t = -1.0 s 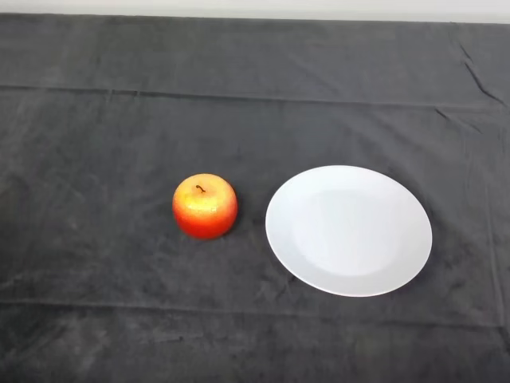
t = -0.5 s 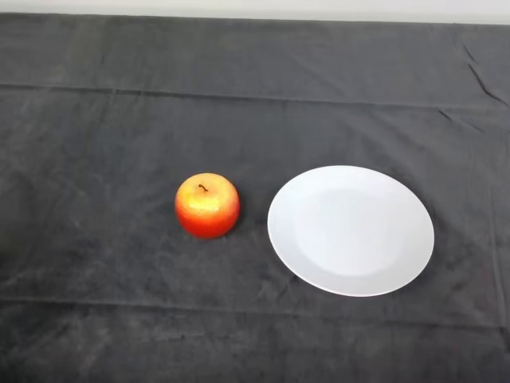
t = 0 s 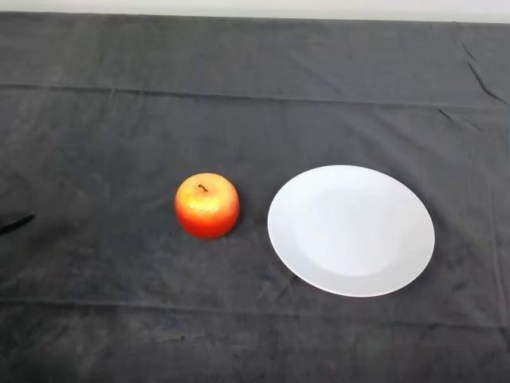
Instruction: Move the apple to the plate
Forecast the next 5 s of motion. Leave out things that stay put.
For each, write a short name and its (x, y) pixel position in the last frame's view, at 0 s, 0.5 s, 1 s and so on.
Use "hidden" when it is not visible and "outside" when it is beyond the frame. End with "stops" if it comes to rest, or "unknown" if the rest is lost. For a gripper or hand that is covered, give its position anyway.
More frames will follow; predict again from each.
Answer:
red and yellow apple: (205, 206) (205, 206) (205, 206) (205, 206) (205, 206) (205, 206) (206, 207) (210, 204) (247, 152) (305, 159) (322, 191)
robot's left hand: outside (28, 138) (103, 165) (171, 167) (191, 187) (206, 187) (218, 201) (235, 216) (269, 169) (329, 174) (345, 206)

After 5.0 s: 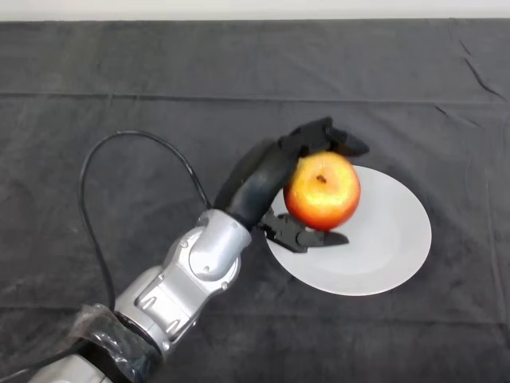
red and yellow apple: (322, 191) (317, 240) (326, 238) (328, 234) stops
robot's left hand: (345, 206) (335, 261) (342, 259) (335, 231) (305, 205) (242, 138) (160, 98) (37, 65) outside outside outside

